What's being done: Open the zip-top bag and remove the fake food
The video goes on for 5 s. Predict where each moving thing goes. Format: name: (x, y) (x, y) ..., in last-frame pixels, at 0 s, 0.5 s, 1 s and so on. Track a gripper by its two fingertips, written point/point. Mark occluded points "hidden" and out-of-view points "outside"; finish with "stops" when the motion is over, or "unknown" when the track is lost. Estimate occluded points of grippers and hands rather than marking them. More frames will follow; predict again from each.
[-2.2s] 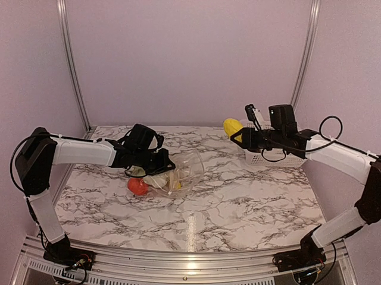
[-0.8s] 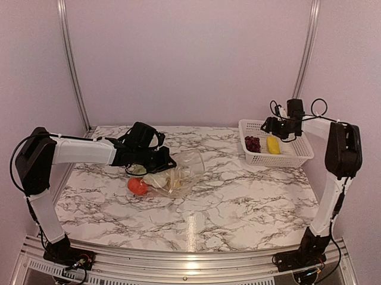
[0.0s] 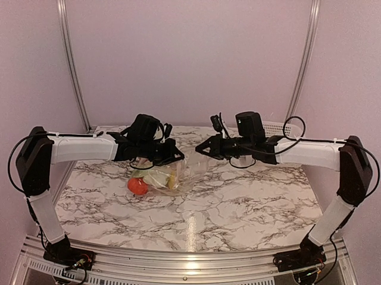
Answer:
clear zip-top bag: (168, 173) (167, 174) (166, 176) (166, 176) (167, 178) stops
yellow toy corn: (173, 180) (173, 181) (174, 182) (175, 182) (181, 183) (187, 183) (191, 182) (200, 183) (229, 157) (264, 124) (269, 135)
white toy cauliflower: (153, 175) (154, 174) (155, 174) (155, 174) (158, 176) (163, 180) (163, 179) (162, 178) stops
robot's left gripper: (183, 157)/(184, 157) (189, 153)/(189, 153) (155, 140)/(165, 133) (126, 163)/(138, 158) (139, 177)/(145, 175) (142, 177)/(142, 176) (141, 176)/(142, 176) (135, 172)/(135, 172) stops
robot's right gripper: (196, 149)/(199, 150) (185, 169)/(187, 170) (182, 175)/(189, 179) (179, 177)/(188, 181) (176, 182)/(188, 185) (180, 186)/(192, 185) (192, 188)/(198, 187) (203, 190)/(209, 188) (234, 162)/(240, 162) (264, 125)/(269, 128) (266, 139)/(272, 142)

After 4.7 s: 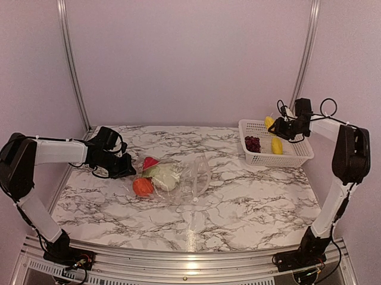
yellow toy corn: (271, 125) (267, 144) (266, 145) hidden (266, 145) stops
robot's left gripper: (135, 173)/(135, 172) (137, 172)/(137, 172) (137, 173)/(137, 173) (138, 172)/(138, 172) (138, 171)/(138, 171) (139, 171)/(139, 171) (139, 172)/(139, 172) (140, 173)/(140, 173) (141, 175)/(141, 175) (142, 175)/(142, 175) (147, 180)/(147, 180)
robot's right gripper: (268, 130)/(274, 133) (264, 138)/(273, 142) (261, 129)/(269, 132) (230, 144)/(237, 146) (201, 165)/(206, 168) (198, 169)/(201, 172) (212, 174)/(214, 176) (193, 179)/(194, 180) (181, 182)/(183, 184) (174, 178)/(179, 184) (166, 173)/(173, 183)

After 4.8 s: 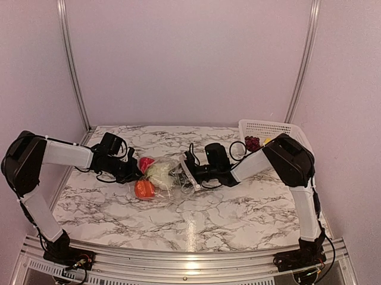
white toy cauliflower: (160, 176) (163, 176) (171, 178) (187, 178) (204, 172) (236, 150) (277, 126) (295, 135) (292, 140) (289, 144) (288, 146)
orange toy pumpkin: (144, 189) (146, 191) (145, 189) (143, 185) (148, 185) stops
robot's left gripper: (144, 177)/(144, 177) (147, 180)/(147, 180) (140, 173)/(140, 173) (131, 171)/(131, 171) (131, 172)/(131, 172) (130, 172)/(130, 172) (130, 171)/(130, 171) (130, 173)/(130, 173) stops
robot's right gripper: (169, 174)/(175, 182) (166, 177)/(171, 182) (179, 176)/(181, 179) (196, 184)/(198, 186) (213, 173)/(215, 174) (239, 151)/(241, 153) (287, 123)/(290, 125) (299, 137)/(302, 139) (294, 135)/(303, 140) (292, 127)/(303, 133) (252, 141)/(259, 145)

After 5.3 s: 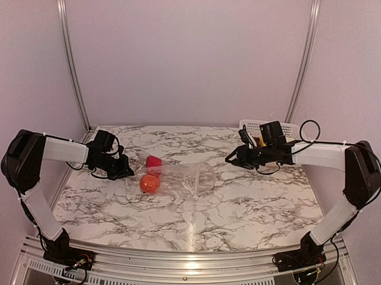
clear zip-top bag: (170, 179) (168, 179) (158, 182) (159, 182) (158, 182) (162, 183) (167, 186) (168, 187) (167, 189) stops
orange toy pumpkin: (149, 183) (149, 183) (148, 185) (147, 186) (145, 186) (148, 186) (158, 192) (162, 194) (168, 194) (175, 195) (172, 193)
red toy bell pepper: (154, 166) (154, 166) (155, 168) (152, 169) (151, 169) (151, 170) (161, 174) (165, 175) (168, 176) (170, 176) (166, 174)
robot's left gripper: (133, 173)/(133, 173) (134, 174)/(134, 174) (137, 176)/(137, 176) (131, 175)/(133, 173) (126, 175)/(135, 169) (139, 181)/(142, 179) (156, 184)/(156, 184) (158, 188)/(158, 188) (163, 188)/(163, 188) (163, 190)/(163, 190) (152, 185)/(152, 185)
robot's right gripper: (226, 160)/(232, 162) (194, 183)/(197, 184) (167, 192)/(171, 190) (180, 191)/(184, 190) (177, 188)/(181, 187) (172, 192)/(178, 189) (169, 195)/(175, 190) (169, 191)/(176, 184) (160, 196)/(170, 186) (168, 206)/(180, 194) (179, 207)/(189, 196)

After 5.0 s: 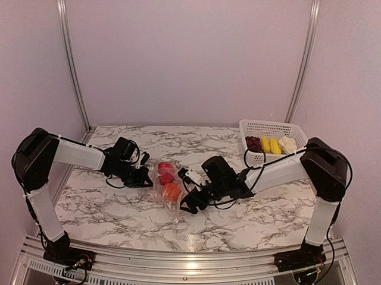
orange toy pumpkin: (171, 192) (171, 191) (173, 189) (179, 187) (188, 183) (207, 168) (235, 143) (257, 125) (254, 131) stops
red toy bell pepper: (166, 173) (164, 173) (163, 172) (161, 172) (158, 172) (156, 172) (156, 172) (156, 172) (157, 171) (156, 172) (153, 174)
robot's left gripper: (152, 185)/(152, 185) (153, 186)/(153, 186) (153, 186)/(153, 186) (151, 187)/(151, 187) (144, 184)/(144, 184) (143, 185)/(143, 185) (142, 184)/(143, 184) (142, 184)/(142, 184) (143, 183)/(143, 183) (142, 184)/(142, 184) (140, 186)/(140, 186)
robot's right gripper: (179, 206)/(190, 196) (167, 189)/(179, 182) (165, 190)/(179, 184) (173, 194)/(186, 188) (183, 198)/(195, 192) (203, 174)/(213, 171) (246, 129)/(257, 133) (251, 124)/(263, 128) (251, 123)/(266, 127) (244, 122)/(256, 126) (207, 175)/(216, 177)

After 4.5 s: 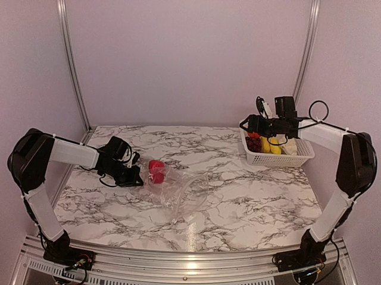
clear zip-top bag: (175, 190) (173, 191) (175, 192) (169, 190) (167, 190) (176, 190) (180, 190) (181, 188) (179, 188) (175, 189) (168, 183)
red toy bell pepper: (156, 172) (153, 174) (156, 177) (153, 177) (152, 176) (161, 180) (168, 184) (174, 185) (182, 185) (191, 186) (206, 177)
robot's left gripper: (142, 184)/(142, 184) (140, 187)/(140, 187) (143, 191)/(143, 191) (135, 179)/(142, 175) (133, 169)/(141, 164) (150, 186)/(153, 185) (162, 191)/(163, 191) (170, 195)/(171, 195) (171, 194)/(171, 194) (150, 186)/(150, 186) (135, 184)/(135, 184)
robot's right gripper: (240, 126)/(251, 129) (206, 176)/(215, 179) (194, 189)/(198, 191) (186, 185)/(190, 187) (188, 189)/(192, 191) (180, 183)/(188, 187) (175, 181)/(181, 185) (169, 180)/(180, 184) (171, 186)/(182, 186) (186, 189)/(196, 189) (200, 185)/(209, 186)

